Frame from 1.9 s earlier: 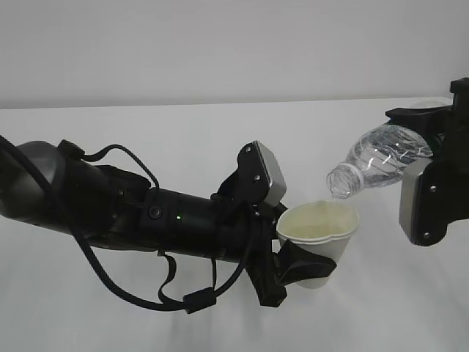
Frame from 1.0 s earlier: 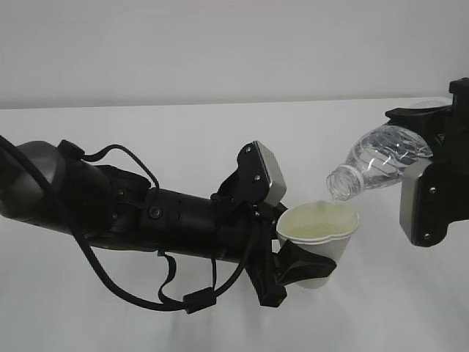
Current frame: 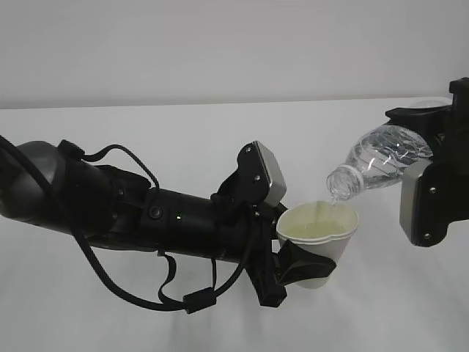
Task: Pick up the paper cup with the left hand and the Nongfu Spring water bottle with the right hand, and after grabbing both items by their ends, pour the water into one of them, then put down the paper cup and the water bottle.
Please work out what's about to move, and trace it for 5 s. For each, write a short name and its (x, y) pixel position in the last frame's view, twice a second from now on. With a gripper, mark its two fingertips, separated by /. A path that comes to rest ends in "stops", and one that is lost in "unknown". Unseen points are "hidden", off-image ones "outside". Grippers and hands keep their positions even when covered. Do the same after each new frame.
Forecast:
clear water bottle with green label: (398, 149) (398, 149) (398, 149) (398, 149) (398, 148) (398, 145) (397, 143) (400, 131) (414, 100) (439, 72) (450, 63)
robot's left gripper: (318, 239)/(330, 266) (318, 239)/(330, 266) (318, 239)/(330, 266) (318, 239)/(330, 266) (318, 239)/(330, 266) (318, 239)/(330, 266) (317, 238)/(330, 264) (317, 237)/(330, 263) (317, 234)/(331, 260) (317, 232)/(331, 257) (316, 231)/(331, 256)
robot's right gripper: (392, 145)/(393, 114) (392, 144)/(393, 114) (392, 144)/(393, 114) (392, 144)/(393, 114) (392, 144)/(393, 114) (394, 143)/(395, 113) (397, 141)/(403, 110) (393, 138)/(406, 107) (392, 117)/(417, 90) (404, 93)/(437, 75) (424, 79)/(457, 70)

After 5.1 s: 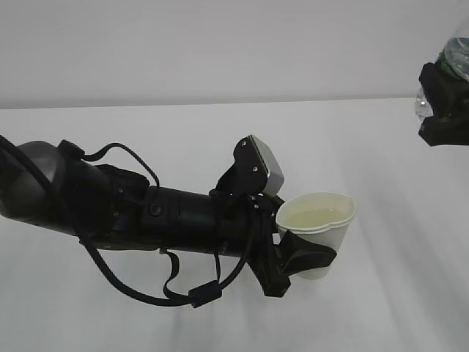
white paper cup: (315, 234) (315, 233) (315, 232) (312, 230) (310, 231) (307, 232) stops
clear water bottle with green label: (453, 61) (446, 86) (435, 109) (422, 123) (405, 129) (388, 134) (380, 137) (377, 139) (375, 142) (373, 145) (371, 146)
robot's left gripper: (316, 231)/(331, 255) (316, 230)/(331, 255) (316, 229)/(331, 253) (309, 229)/(324, 252) (309, 229)/(324, 252) (306, 229)/(321, 253) stops
robot's right gripper: (429, 73)/(462, 65) (422, 95)/(453, 92) (407, 128)/(436, 125) (387, 146)/(413, 143) (370, 152)/(395, 150) (362, 148)/(385, 146) (354, 149)/(376, 147) (351, 152)/(374, 150) (345, 149)/(377, 146) (343, 153)/(376, 149) (350, 158)/(385, 154)

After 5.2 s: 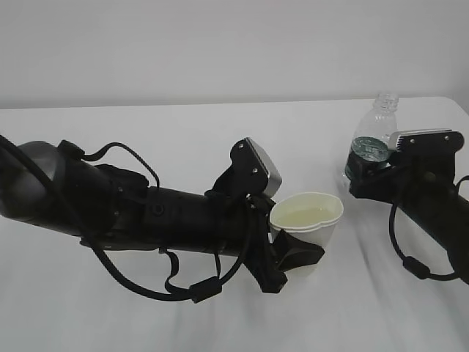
white paper cup: (306, 232) (303, 225) (300, 216) (279, 197) (239, 176) (193, 178) (157, 177) (120, 177) (85, 175) (76, 170) (70, 169)
robot's left gripper: (304, 230)/(319, 253) (301, 220)/(318, 240) (300, 214)/(317, 233) (285, 194)/(302, 211) (243, 178)/(258, 192) (200, 176)/(215, 187) (159, 174)/(175, 183) (122, 186)/(142, 193) (87, 181)/(110, 182) (77, 176)/(100, 177) (70, 177)/(94, 177)
robot's right gripper: (354, 161)/(389, 157) (374, 172)/(413, 169) (377, 175)/(417, 172) (377, 176)/(416, 172) stops

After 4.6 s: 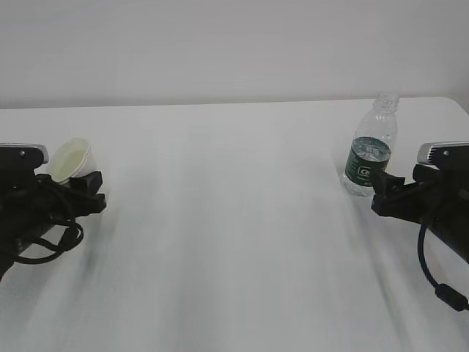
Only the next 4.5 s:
white paper cup: (75, 169) (70, 169) (70, 169) (69, 180) (70, 184) (72, 188) (75, 193) stops
robot's left gripper: (76, 177)/(100, 178) (70, 177)/(94, 177) (72, 177)/(96, 177) (70, 187)/(94, 188) (70, 192)/(94, 193) (73, 197)/(96, 199) (71, 197)/(108, 200) (66, 205)/(105, 209) (55, 210)/(94, 215) (45, 221)/(85, 226)
robot's right gripper: (374, 176)/(413, 173) (374, 176)/(413, 173) (374, 176)/(413, 173) (374, 176)/(413, 173) (374, 176)/(413, 173) (374, 176)/(413, 173) (374, 176)/(413, 173) (374, 175)/(413, 172) (374, 175)/(413, 172) (353, 181)/(389, 175)

